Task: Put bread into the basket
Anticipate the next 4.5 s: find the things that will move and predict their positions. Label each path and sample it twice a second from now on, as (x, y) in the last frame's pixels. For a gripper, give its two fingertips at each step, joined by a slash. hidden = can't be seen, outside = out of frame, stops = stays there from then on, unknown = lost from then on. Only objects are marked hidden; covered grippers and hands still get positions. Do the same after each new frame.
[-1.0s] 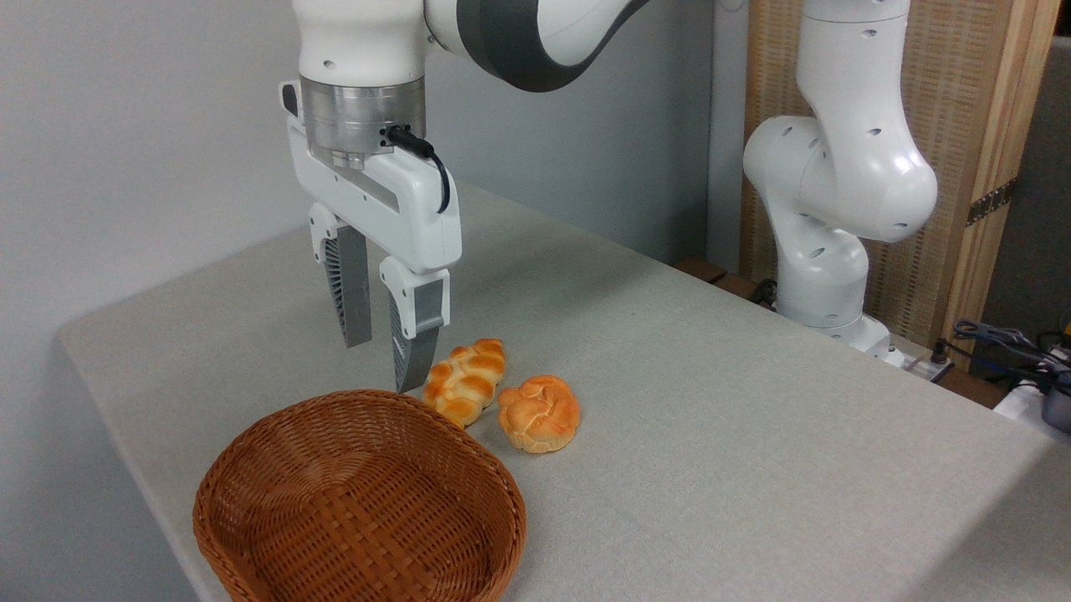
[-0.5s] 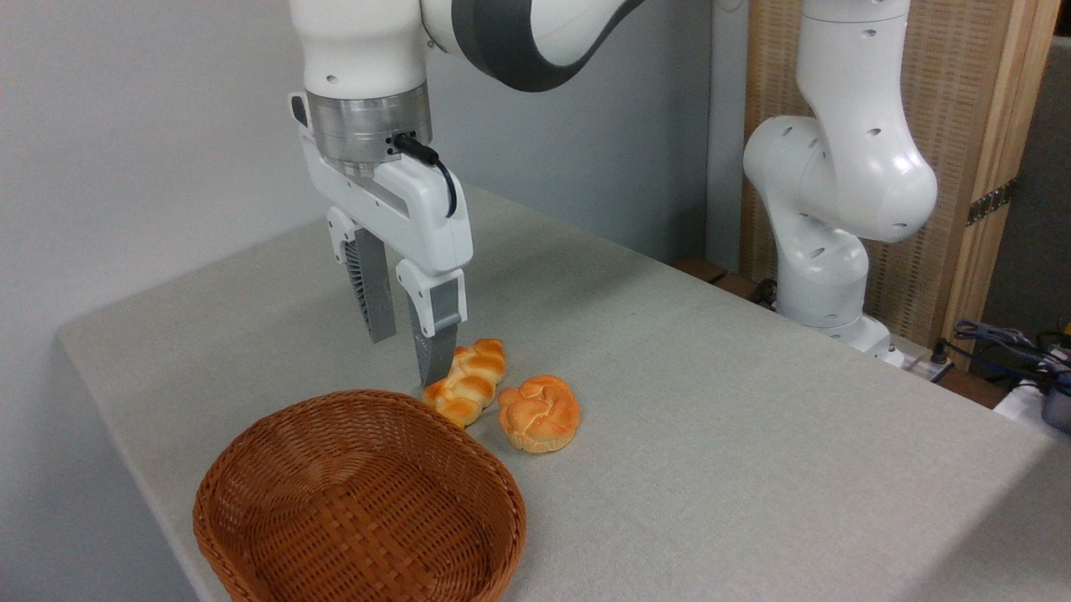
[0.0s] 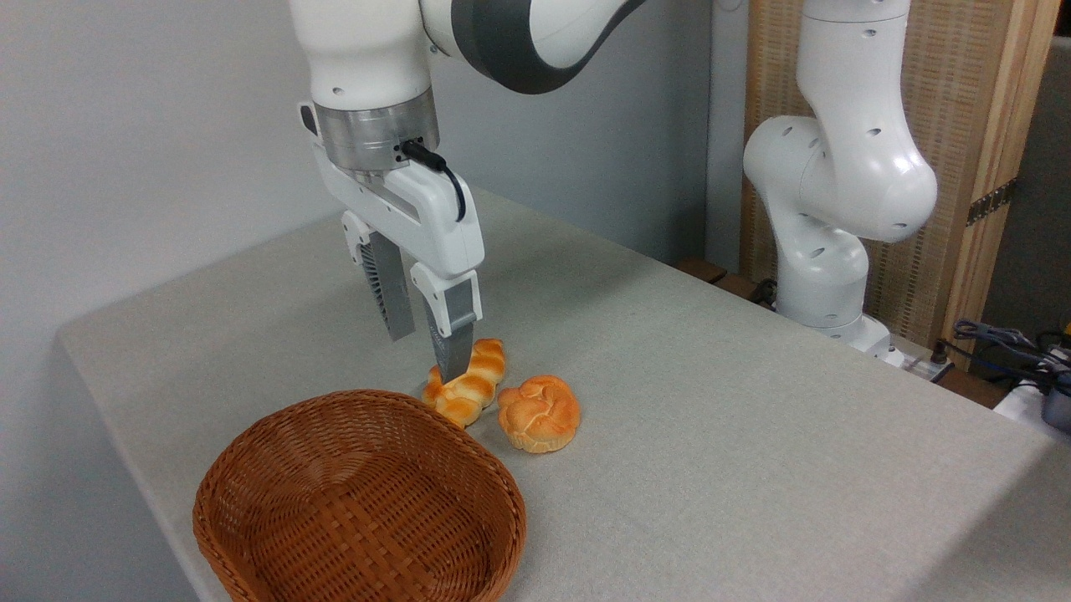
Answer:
round bread roll: (539, 413) (539, 413) (539, 413) (533, 407) (531, 402) (505, 397) (437, 383) (368, 369) (340, 399) (321, 440)
robot gripper: (402, 336)/(453, 380) (467, 348)/(510, 385) (514, 383)/(556, 419) (520, 395)/(557, 432) (521, 400)/(551, 430) (497, 398)/(520, 419) (431, 382)/(451, 403) (365, 366)/(382, 388) (334, 370)/(356, 399) (313, 378)/(341, 418)

